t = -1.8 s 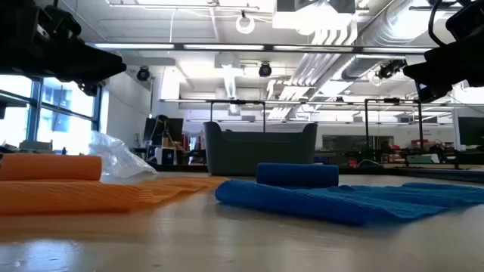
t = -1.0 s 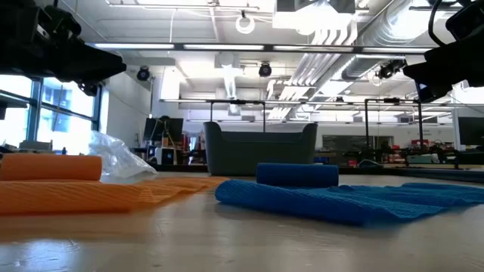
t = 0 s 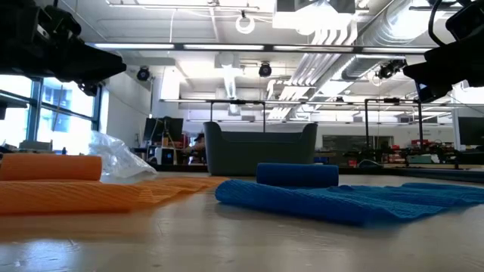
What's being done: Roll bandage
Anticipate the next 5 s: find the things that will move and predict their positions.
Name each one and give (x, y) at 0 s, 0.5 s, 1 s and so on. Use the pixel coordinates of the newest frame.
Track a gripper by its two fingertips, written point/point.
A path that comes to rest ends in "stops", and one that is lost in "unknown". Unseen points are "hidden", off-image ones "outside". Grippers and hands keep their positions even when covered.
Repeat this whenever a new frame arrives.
blue bandage: (333, 195) (333, 195) (333, 195) (333, 195) (333, 195) (333, 195) (333, 195) (332, 192) (332, 190) (347, 161) (338, 115)
robot's left gripper: (127, 66)/(124, 61) (128, 55)/(125, 48) (128, 22)/(126, 18) (167, 45)/(167, 45) (212, 100)/(213, 98) (241, 156)/(253, 136) (252, 170)/(266, 148) (261, 164)/(275, 142) (263, 162)/(276, 139) (289, 128)/(297, 108) outside
robot's right gripper: (424, 59)/(404, 72) (412, 66)/(396, 72) (402, 43)/(390, 51) (386, 28)/(378, 46) (381, 108)/(378, 129) (362, 143)/(365, 168) (335, 150)/(342, 174) (324, 152)/(332, 177) (323, 160)/(327, 171) (336, 93)/(335, 95) (361, 17)/(361, 18)

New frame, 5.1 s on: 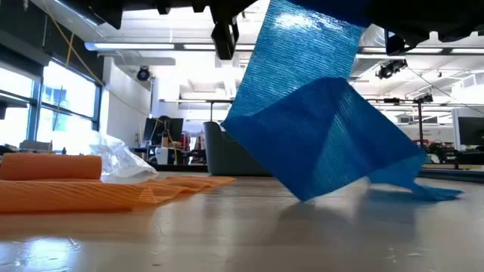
blue bandage: (325, 106) (327, 107) (308, 107) (289, 106) (266, 112) (262, 110) (260, 110) (260, 109) (271, 128) (357, 78) (375, 68)
robot's left gripper: outside outside outside outside outside outside outside outside (246, 13)/(246, 13) (238, 42)/(238, 42) (229, 69)/(229, 69)
robot's right gripper: (362, 14)/(361, 15) (363, 15)/(357, 20) (364, 28)/(351, 41) (400, 60)/(382, 79) (418, 86)/(399, 104) (372, 163)/(371, 168) (368, 188)/(365, 188) (361, 184)/(362, 186) (375, 201)/(374, 201) outside outside

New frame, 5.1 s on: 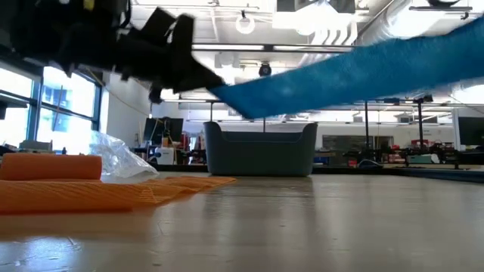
blue bandage: (374, 70) (363, 74) (272, 76) (260, 19) (265, 2) (295, 12) (173, 49) (246, 32) (319, 15) (363, 10) (407, 5)
robot's left gripper: (219, 83)/(219, 83) (217, 114)/(217, 114) (201, 137)/(201, 137) (173, 19)/(172, 19) outside outside outside outside outside outside outside
robot's right gripper: outside outside outside outside outside (332, 12)/(332, 12) outside (330, 50)/(330, 50) (320, 105)/(320, 105) (343, 123)/(343, 123) (405, 65)/(405, 65)

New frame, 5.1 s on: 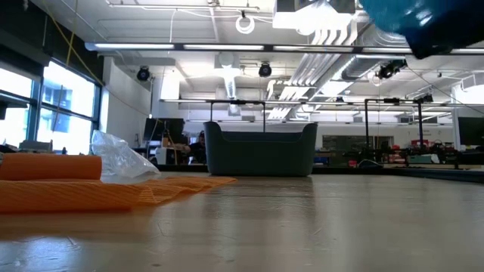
blue bandage: (416, 4) hidden hidden hidden hidden (268, 19) (259, 47) (249, 47) (247, 33) (249, 27) (250, 21)
robot's left gripper: outside outside outside outside outside (214, 33)/(214, 33) (221, 67)/(221, 67) (216, 69)/(216, 69) (205, 27)/(205, 27) (207, 21)/(207, 21) (213, 40)/(213, 40)
robot's right gripper: (418, 38)/(417, 38) outside outside outside outside outside outside outside outside outside outside

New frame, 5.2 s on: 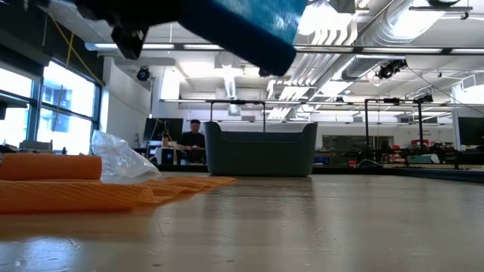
blue bandage: (251, 19) (260, 18) (268, 16) (277, 15) (233, 10) (212, 16) (206, 30) (200, 44) (183, 36) (210, 45) (236, 76)
robot's left gripper: (207, 3)/(207, 3) outside outside outside outside (149, 12)/(149, 12) (148, 13)/(148, 13) (147, 45)/(147, 45) (140, 44)/(140, 44) (173, 44)/(173, 44) (166, 91)/(166, 91)
robot's right gripper: outside outside (294, 21)/(294, 21) (297, 70)/(297, 70) outside outside outside outside outside outside (314, 20)/(314, 20)

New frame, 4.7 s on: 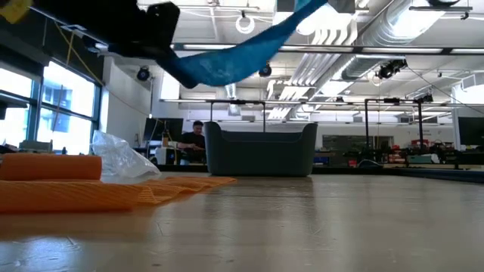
blue bandage: (234, 57) (238, 88) (232, 82) (249, 63) (302, 13) (256, 3) (236, 6) (228, 9) (259, 22) (350, 48) (371, 60)
robot's left gripper: (176, 58)/(176, 58) (164, 99)/(164, 99) (169, 122)/(169, 122) (226, 78)/(226, 78) outside outside outside outside outside outside outside
robot's right gripper: outside (313, 44)/(313, 44) outside outside outside (243, 7)/(243, 7) (232, 56)/(232, 56) (226, 68)/(226, 68) (216, 75)/(211, 79) (292, 100)/(278, 103) (362, 122)/(351, 119)

